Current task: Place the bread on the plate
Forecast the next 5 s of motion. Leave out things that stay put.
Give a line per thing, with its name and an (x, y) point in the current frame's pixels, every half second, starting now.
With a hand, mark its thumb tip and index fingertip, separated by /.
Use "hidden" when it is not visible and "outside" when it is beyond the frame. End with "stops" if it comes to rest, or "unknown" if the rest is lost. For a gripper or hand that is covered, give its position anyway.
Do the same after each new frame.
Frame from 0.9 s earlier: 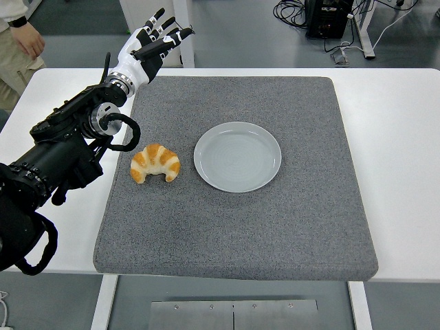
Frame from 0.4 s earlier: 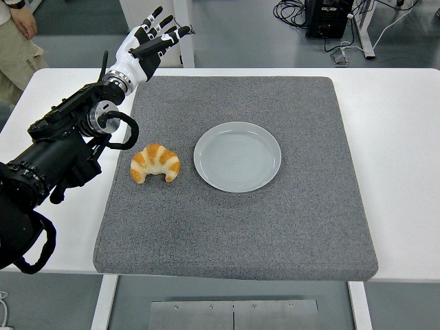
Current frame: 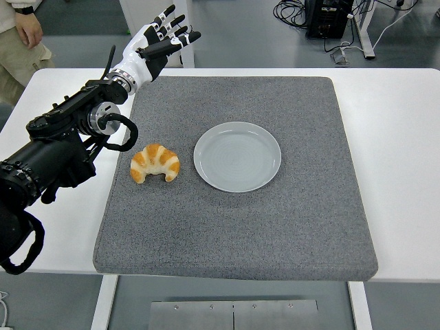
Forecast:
croissant: (155, 163) (155, 163) (155, 163) (155, 163) (155, 163) (155, 163) (155, 163) (155, 162) (157, 159) (158, 132) (155, 65)
right hand (robot): (200, 34)/(184, 17) (194, 32)/(185, 2) (192, 90)/(199, 31) (184, 141)/(205, 71) (165, 177)/(195, 116) (152, 183)/(179, 126) (164, 180)/(189, 126) (166, 176)/(189, 126) (169, 168)/(183, 148) (170, 142)/(184, 125) (169, 77)/(184, 59)
hand (human) on the left: (25, 43)/(31, 47) (36, 41)/(42, 47) (32, 42)/(37, 48) (31, 40)/(36, 46) (32, 38)/(38, 45) (31, 38)/(37, 47) stops

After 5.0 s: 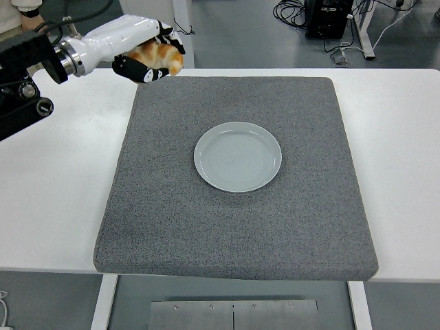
croissant: (155, 59) (175, 17) (246, 46) (266, 90) (256, 126) (245, 147) (240, 156) stops
right hand (robot): (168, 72)/(184, 53) (190, 31)/(209, 11) (258, 62)/(281, 43) (276, 105)/(298, 90) (264, 138)/(284, 126) (253, 158)/(271, 146) (249, 167)/(266, 155) (243, 169)/(273, 137) (238, 136)/(269, 76) (240, 70)/(242, 7) (224, 43)/(202, 3)
hand (human) on the left: (29, 36)/(36, 45) outside (30, 36)/(36, 45) (30, 39)/(37, 47) (30, 38)/(37, 47) (31, 38)/(37, 47) (31, 39)/(37, 47) (31, 39)/(38, 47) (33, 40)/(39, 48) (40, 42)/(47, 49) (55, 42)/(61, 49)

